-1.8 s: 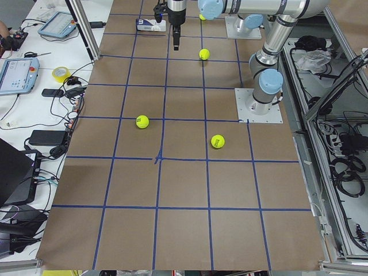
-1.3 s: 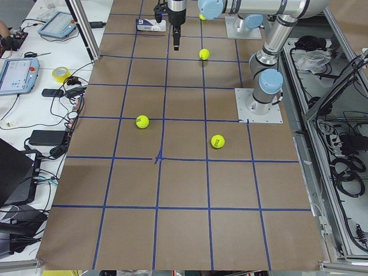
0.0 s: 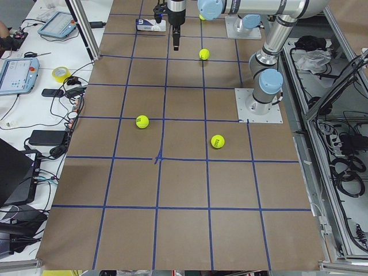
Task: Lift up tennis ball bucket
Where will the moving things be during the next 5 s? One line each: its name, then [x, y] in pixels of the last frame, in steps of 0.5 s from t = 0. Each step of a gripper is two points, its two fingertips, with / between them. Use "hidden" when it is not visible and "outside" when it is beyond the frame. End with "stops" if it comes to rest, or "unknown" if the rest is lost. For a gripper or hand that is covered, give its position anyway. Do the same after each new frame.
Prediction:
white and blue tennis ball can: [151, 25] [151, 25] [151, 25] [151, 25] [151, 25] [151, 25] [151, 25] [152, 30] [152, 35] [153, 40] [155, 47]
robot's right gripper: outside [156, 14]/[156, 6] [155, 20]/[156, 13] [152, 26]/[154, 19] [152, 29]/[153, 22] [152, 30]/[153, 23] [153, 30]/[153, 24] [151, 29]/[151, 24] [153, 35]/[150, 29] [160, 46]/[153, 42] [162, 49]/[153, 45]

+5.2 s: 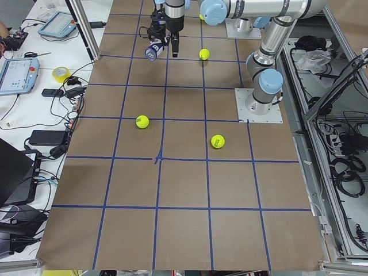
white and blue tennis ball can: [155, 49] [161, 57] [164, 60] [165, 61] [166, 62] [166, 64] stops
robot's right gripper: [164, 50]/[154, 47] [166, 56]/[156, 55] [169, 59]/[159, 59] [171, 63]/[161, 63] [171, 64]/[161, 64] [172, 65]/[161, 64] [173, 66]/[160, 65] [172, 65]/[159, 65] [172, 57]/[158, 56] [171, 37]/[157, 36] [175, 12]/[161, 10]

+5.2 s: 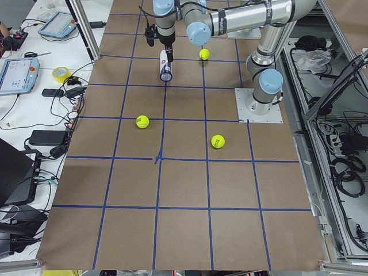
white and blue tennis ball can: [166, 66] [166, 66] [166, 66] [165, 66] [165, 66] [165, 66] [163, 66] [160, 66] [156, 66] [153, 67] [150, 67]
robot's left gripper: [170, 62]/[168, 47] [169, 68]/[166, 53] [167, 73]/[164, 59] [168, 76]/[165, 62] [170, 77]/[167, 63] [171, 75]/[168, 63] [169, 71]/[168, 66] [168, 70]/[168, 69] [165, 70]/[165, 69] [162, 65]/[162, 65] [160, 61]/[160, 61]
robot's right gripper: [180, 5]/[167, 3] outside outside outside outside outside outside stops

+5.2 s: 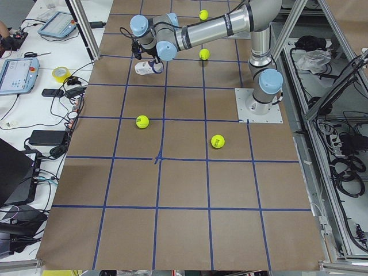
robot's left gripper: [159, 60]/[159, 60] [159, 58]/[159, 58] [161, 56]/[161, 56] [163, 58]/[163, 58] [159, 57]/[159, 57] [156, 54]/[156, 54] [154, 53]/[154, 53] [151, 54]/[151, 54] [150, 54]/[151, 54] [146, 51]/[155, 51] [147, 40]/[159, 40]

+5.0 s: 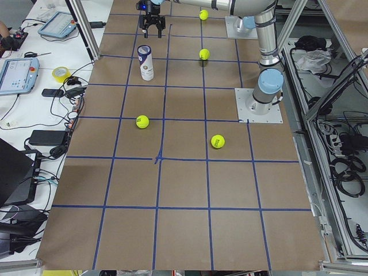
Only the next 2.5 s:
robot's left gripper: [147, 40]/[159, 39] [152, 35]/[158, 28] [153, 34]/[152, 23] [159, 47]/[158, 36] [168, 50]/[168, 39] [170, 49]/[169, 37]

